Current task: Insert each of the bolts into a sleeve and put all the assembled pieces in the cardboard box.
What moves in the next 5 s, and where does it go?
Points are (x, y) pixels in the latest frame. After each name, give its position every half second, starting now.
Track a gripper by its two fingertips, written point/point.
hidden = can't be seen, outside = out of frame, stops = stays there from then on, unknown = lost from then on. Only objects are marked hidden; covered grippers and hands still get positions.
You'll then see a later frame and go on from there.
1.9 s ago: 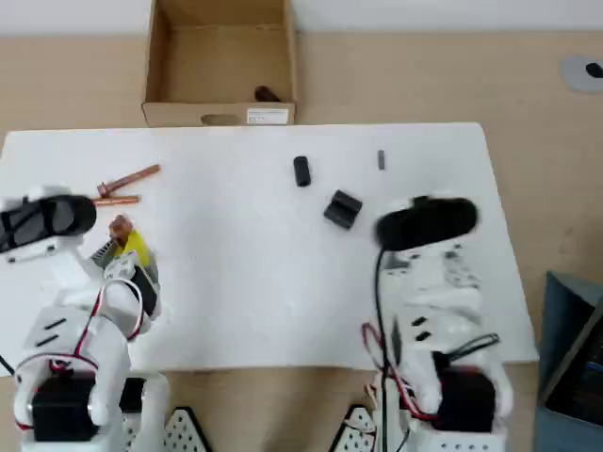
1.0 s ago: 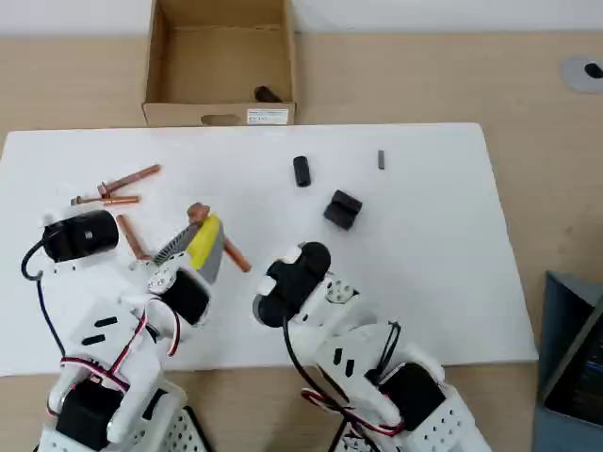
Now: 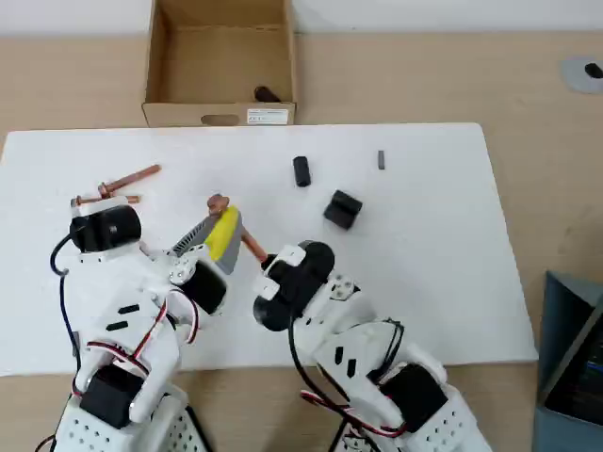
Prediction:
copper bolt: (241, 232) (256, 245) (268, 257) (274, 269) (279, 279) hidden (315, 255) hidden hidden hidden hidden
left gripper: (216, 216)/(233, 207) (233, 228)/(252, 221) (248, 238)/(268, 233) (255, 251)/(275, 247) (256, 254)/(276, 257) (247, 245)/(281, 248) (166, 227)/(179, 227) (131, 244)/(140, 243) (127, 249)/(137, 249) stops
right gripper: (269, 278)/(285, 264) (271, 278)/(286, 264) (271, 277)/(286, 263) (270, 278)/(285, 263) (270, 280)/(285, 266) (270, 281)/(285, 266) (302, 268)/(319, 255) (314, 220)/(331, 209) (262, 122)/(277, 112) (227, 101)/(241, 91) (205, 102)/(221, 87)

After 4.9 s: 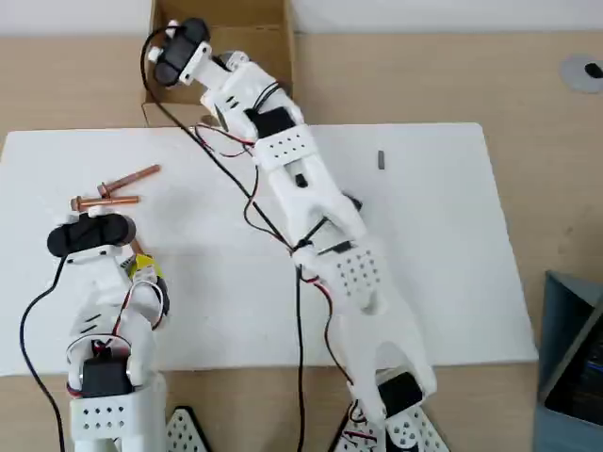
right gripper: (205, 102)/(219, 92) (205, 103)/(229, 78) (219, 99)/(241, 78) (259, 102)/(280, 87) (287, 133)/(311, 125) (291, 163)/(318, 157) (291, 176)/(316, 170) (292, 179)/(311, 174) (292, 161)/(310, 157) (296, 135)/(314, 131) (331, 140)/(350, 137)

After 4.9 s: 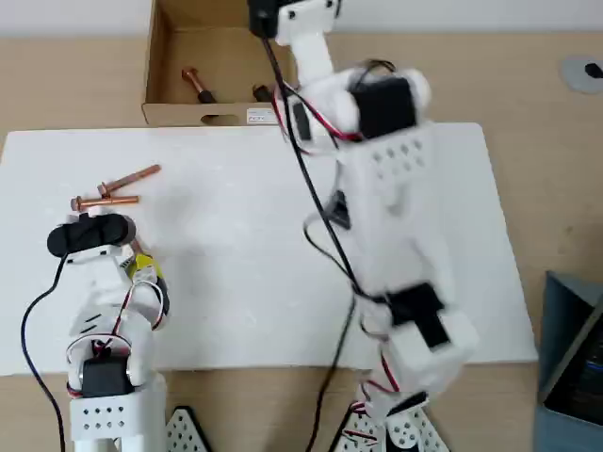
left gripper: (127, 249)/(137, 249) (128, 252)/(138, 252) (122, 254)/(129, 254) (113, 192)/(123, 191) (87, 189)/(102, 186) (76, 192)/(93, 194) (76, 194)/(92, 203) (78, 195)/(92, 213) (79, 196)/(91, 222) (82, 196)/(93, 223) (82, 191)/(92, 217)
right gripper: (317, 126)/(335, 122) (388, 196)/(408, 195) (397, 244)/(416, 243) (410, 254)/(429, 255) (417, 257)/(436, 259) (414, 261)/(433, 263) (412, 263)/(431, 264) (413, 261)/(432, 262) stops

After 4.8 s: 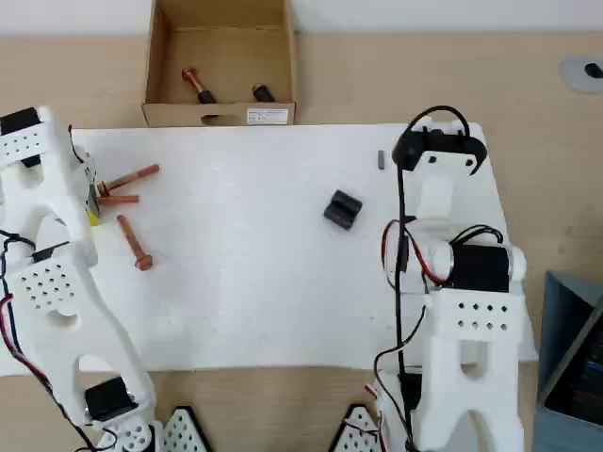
copper bolt: (105, 201) (104, 189) (105, 183) (106, 182) (106, 182) (106, 182) (105, 186) (102, 187) (78, 157) (66, 98) (90, 127)
copper bolt: (129, 180) (125, 169) (124, 163) stops
left gripper: (83, 196)/(94, 224) (81, 184)/(88, 207) (81, 179)/(90, 206) (77, 173)/(84, 200) (77, 156)/(89, 176) (90, 168)/(97, 187) (92, 178)/(97, 194) (91, 180)/(95, 194) (65, 144)/(64, 159) (54, 82)/(53, 97) (79, 119)/(94, 118)
right gripper: (415, 257)/(433, 258) (413, 257)/(432, 258) (413, 257)/(432, 258) (413, 257)/(432, 258) (413, 257)/(432, 258) (413, 257)/(432, 258) (410, 257)/(429, 258) (410, 257)/(429, 258) (420, 243)/(438, 243) (436, 220)/(458, 219) (440, 231)/(462, 229)

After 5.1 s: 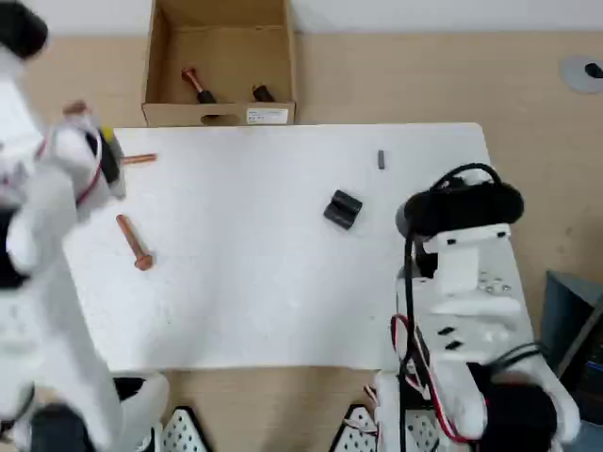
copper bolt: (96, 137) (125, 216) (164, 228) (185, 215) (188, 210) (190, 213) (221, 245) (230, 249) (242, 255) (248, 250) (321, 202)
left gripper: (86, 132)/(105, 127) (108, 207)/(127, 201) (146, 221)/(163, 212) (165, 209)/(182, 199) (168, 204)/(185, 193) (171, 206)/(187, 196) (201, 235)/(220, 224) (206, 237)/(225, 229) (204, 233)/(228, 235) (184, 222)/(216, 217) (120, 216)/(126, 217)
right gripper: (440, 235)/(462, 233) (415, 218)/(434, 214) (319, 219)/(336, 208) (265, 245)/(279, 229) (247, 252)/(258, 234) (240, 259)/(251, 240) (238, 263)/(249, 244) (237, 263)/(248, 244) (236, 264)/(247, 245) (241, 261)/(252, 242) (319, 213)/(335, 201)

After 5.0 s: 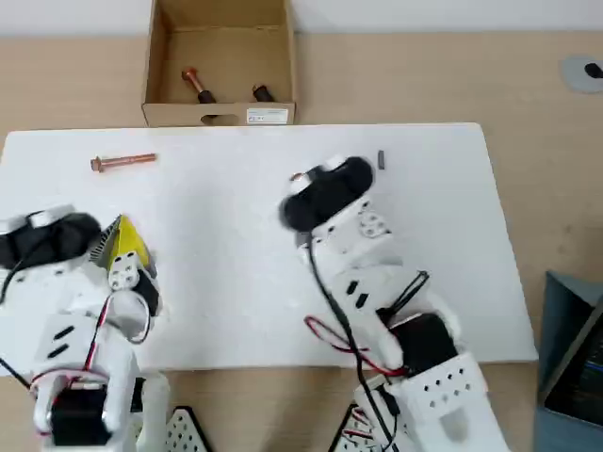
copper bolt: (321, 202) hidden (279, 85) hidden hidden hidden hidden hidden hidden hidden hidden
left gripper: (120, 216)/(126, 217) (127, 247)/(137, 247) (136, 266)/(145, 266) stops
right gripper: (319, 213)/(335, 201) (329, 154)/(348, 146) (282, 102)/(298, 92) (253, 98)/(267, 88) (246, 103)/(264, 88) (245, 105)/(267, 87) (269, 105)/(288, 89) (294, 113)/(314, 95) (326, 154)/(348, 139) (333, 215)/(353, 201) (330, 215)/(350, 200)

